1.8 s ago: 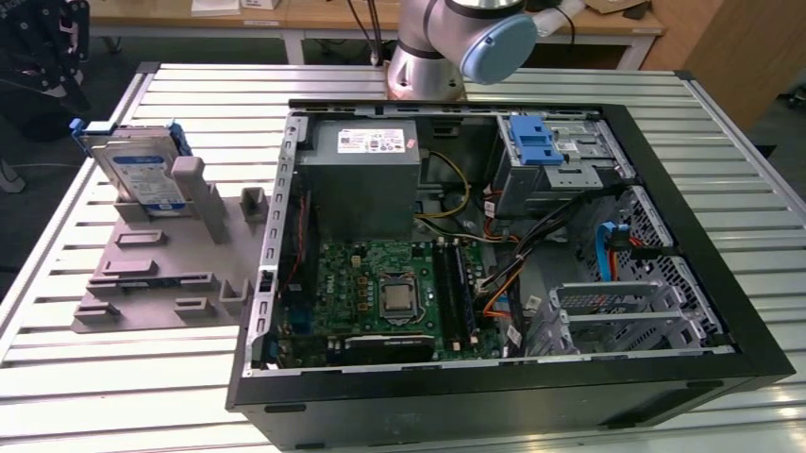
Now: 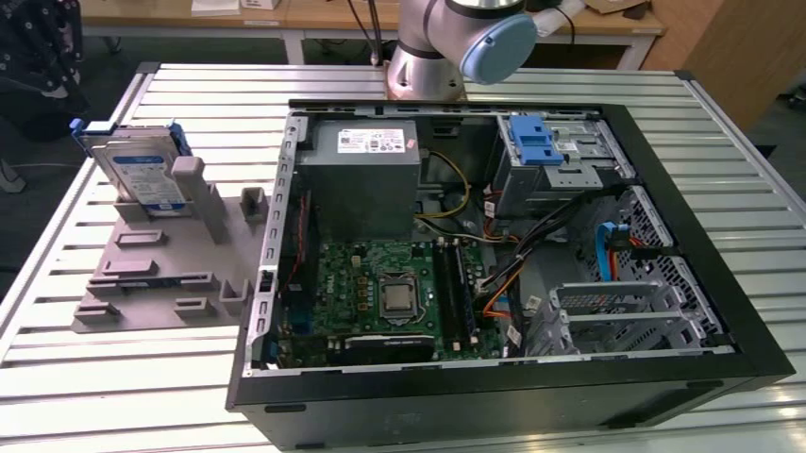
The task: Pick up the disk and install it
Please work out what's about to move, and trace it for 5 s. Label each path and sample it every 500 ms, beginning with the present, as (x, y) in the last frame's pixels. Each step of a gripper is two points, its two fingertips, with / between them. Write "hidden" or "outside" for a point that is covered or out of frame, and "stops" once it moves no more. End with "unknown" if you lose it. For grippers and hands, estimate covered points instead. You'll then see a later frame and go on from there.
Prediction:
gripper: (81, 113)/(81, 114) (81, 114)/(80, 114) (81, 114)/(80, 114) (82, 114)/(82, 114) (85, 114)/(84, 114) (90, 115)/(89, 116) (91, 116)/(90, 116) (91, 116)/(90, 116) (96, 109)/(85, 123) (100, 104)/(82, 128) (105, 104)/(84, 133)

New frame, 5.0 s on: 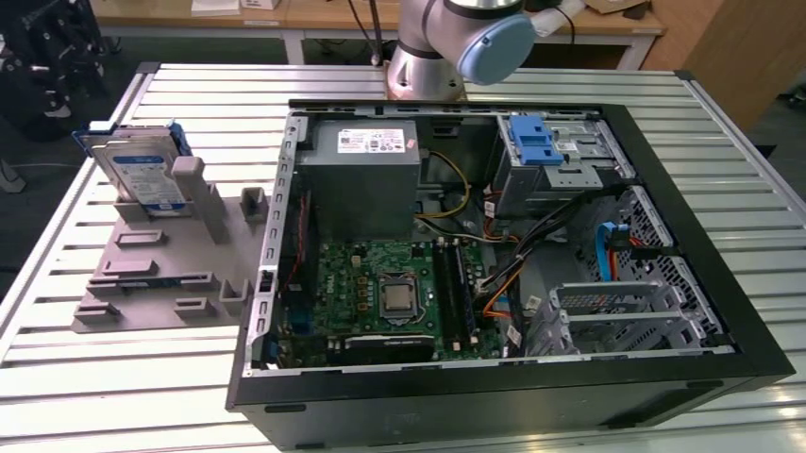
gripper: (105, 104)/(84, 133) (106, 109)/(85, 137) (109, 115)/(88, 143) (110, 119)/(90, 147) (110, 119)/(90, 147) (109, 120)/(91, 148) (111, 124)/(92, 152) (113, 129)/(95, 157) stops

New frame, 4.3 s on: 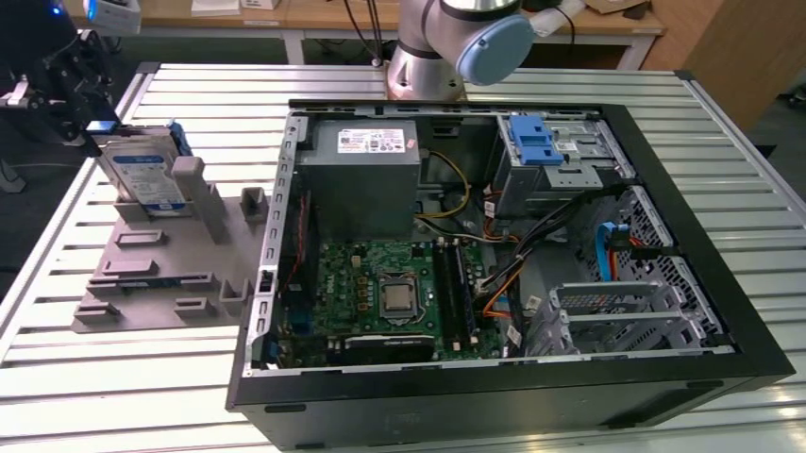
gripper: (114, 130)/(96, 158) (114, 129)/(97, 157) (116, 131)/(99, 159) (118, 135)/(101, 162) (120, 139)/(104, 167) (120, 140)/(105, 168) (120, 145)/(109, 167) stops

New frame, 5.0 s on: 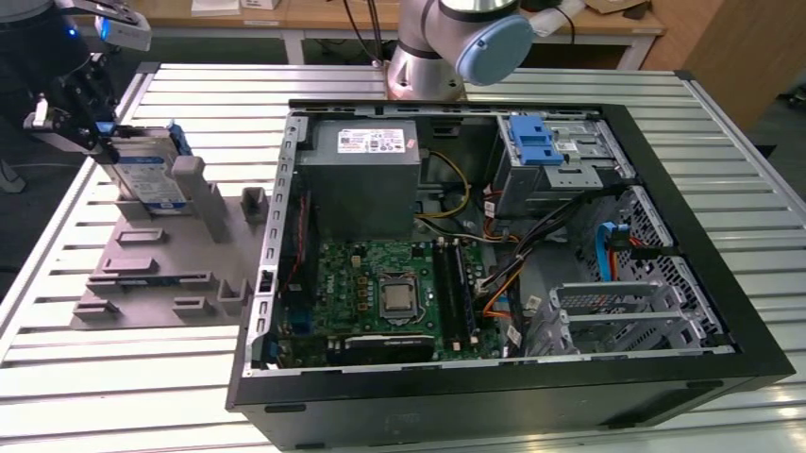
hard disk in blue caddy: (141, 169) (141, 169) (141, 169) (141, 169) (141, 169) (141, 169) (141, 168) (139, 164) (137, 160) (135, 157) (133, 154)
gripper: (119, 149)/(111, 165) (119, 149)/(111, 165) (120, 147)/(110, 167) (120, 148)/(110, 166) (119, 150)/(111, 165) (119, 150)/(111, 165) (119, 149)/(111, 164) (117, 146)/(109, 161) (114, 141)/(105, 156) (110, 135)/(101, 151) (109, 134)/(100, 149)

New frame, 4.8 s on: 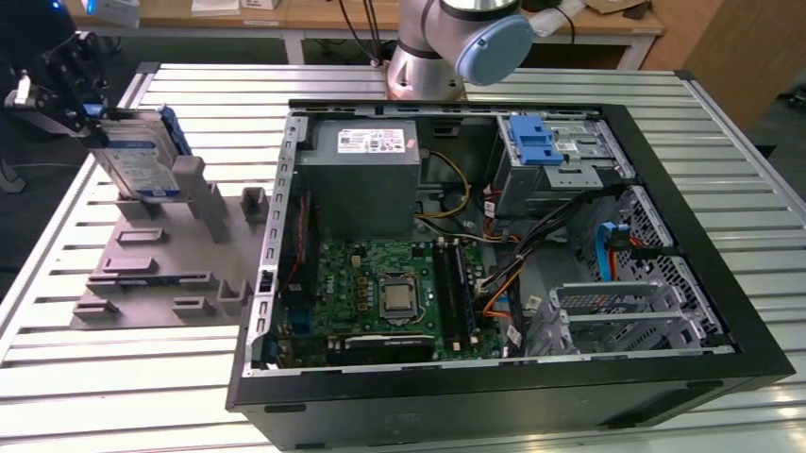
hard disk in blue caddy: (133, 155) (133, 154) (133, 152) (132, 151) (131, 149) (130, 147) (130, 145) (129, 143) stops
gripper: (109, 134)/(101, 149) (109, 133)/(100, 149) (108, 132)/(99, 147) (107, 130)/(98, 146) (106, 128)/(97, 143) (104, 126)/(95, 141) (103, 123)/(94, 139) (101, 121)/(92, 137) (100, 119)/(91, 134) stops

